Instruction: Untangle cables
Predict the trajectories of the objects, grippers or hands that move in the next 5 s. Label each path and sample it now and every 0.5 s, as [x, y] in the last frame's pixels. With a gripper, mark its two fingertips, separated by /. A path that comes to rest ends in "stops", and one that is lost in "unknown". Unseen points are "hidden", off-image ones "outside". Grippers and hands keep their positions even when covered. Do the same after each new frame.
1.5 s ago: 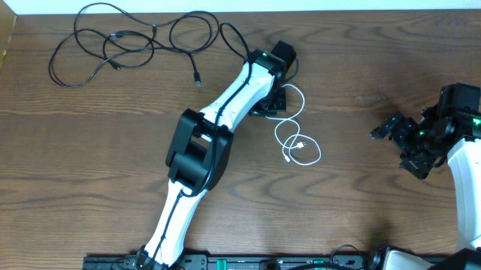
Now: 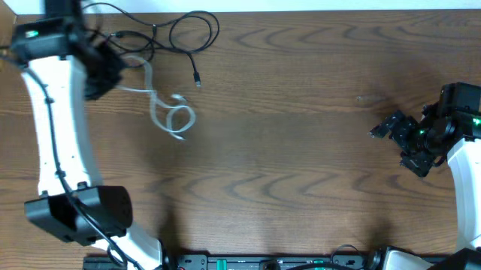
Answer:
white cable: [159, 100] [123, 121] [87, 143] [51, 164] [46, 167] stops
shorter black cable: [122, 56] [122, 56] [122, 56] [122, 56] [122, 56] [122, 56] [122, 56] [122, 56] [122, 56] [105, 47] [108, 49]
robot's left gripper: [114, 84]/[116, 83] [39, 111]/[40, 109] [6, 139]/[7, 138] [14, 160]/[22, 145] [28, 124]/[34, 108] [41, 64]/[55, 48] [47, 80]/[59, 66] [51, 87]/[63, 74] [61, 85]/[61, 84] [12, 25]/[13, 24] outside
robot's right gripper: [373, 131]/[400, 159] [374, 129]/[400, 157] [374, 130]/[400, 157] [373, 131]/[400, 159] [373, 131]/[400, 158] [373, 131]/[400, 159] [372, 136]/[399, 165] stops

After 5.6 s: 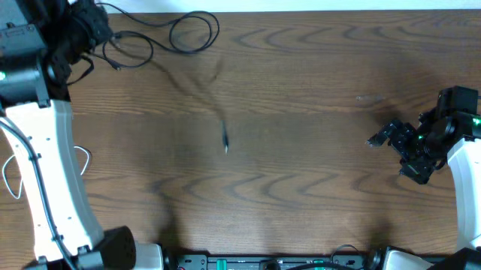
shorter black cable: [164, 84] [141, 122] [115, 123] [93, 119] [89, 119] stops
robot's left gripper: [101, 18]/[103, 17] [82, 66]/[83, 65] [44, 73]/[45, 72] [5, 94]/[16, 75] [9, 95]/[24, 70] outside [134, 20]/[176, 11] [137, 39]/[179, 29] stops
robot's right gripper: [371, 140]/[399, 168] [372, 139]/[399, 166] [372, 141]/[400, 169] [372, 146]/[401, 174] [372, 144]/[401, 171] [372, 150]/[400, 169] [381, 186]/[425, 197] [382, 209]/[432, 214] [378, 216]/[426, 222] [380, 208]/[433, 209] [374, 179]/[426, 174]

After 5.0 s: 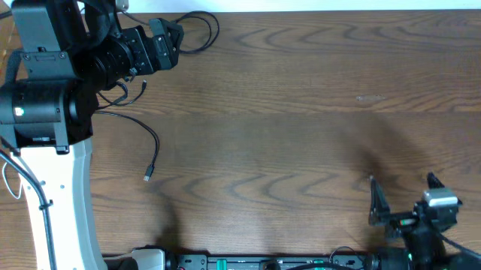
robot's left gripper: [137, 39]/[179, 29] [137, 39]/[179, 30] [137, 39]/[179, 29] [137, 39]/[179, 29] [137, 39]/[179, 29] [137, 39]/[179, 29] [143, 67]/[185, 58] [156, 122]/[197, 126] [163, 137]/[202, 151] [173, 138]/[210, 154] [167, 146]/[204, 160]
robot's right gripper: [374, 179]/[426, 174] [366, 150]/[412, 146] [357, 152]/[400, 148] stops

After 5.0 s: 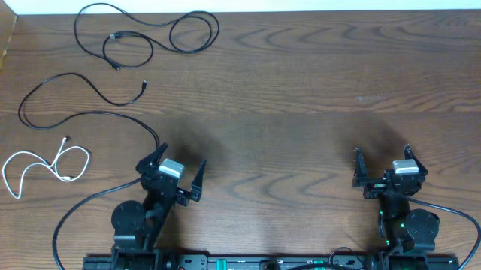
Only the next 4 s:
robot's left gripper: [167, 146]/[204, 160] [155, 146]/[194, 156] [144, 150]/[182, 153] [136, 154]/[174, 150] stops

